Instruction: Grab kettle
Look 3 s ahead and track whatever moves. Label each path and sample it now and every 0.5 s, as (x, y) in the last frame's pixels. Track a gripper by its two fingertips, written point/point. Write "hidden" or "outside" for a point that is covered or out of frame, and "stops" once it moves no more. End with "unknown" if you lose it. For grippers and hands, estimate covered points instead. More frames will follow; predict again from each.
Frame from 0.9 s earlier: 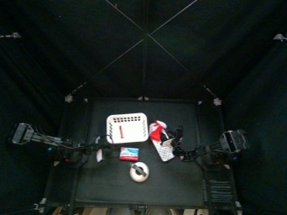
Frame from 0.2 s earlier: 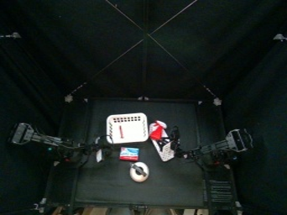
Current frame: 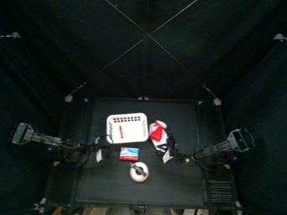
robot's right gripper: (153, 151)/(158, 146) (147, 166)/(150, 158) (143, 173)/(146, 164) (140, 175)/(143, 166) (139, 176)/(143, 168) (139, 176)/(143, 167) (140, 173)/(143, 168)

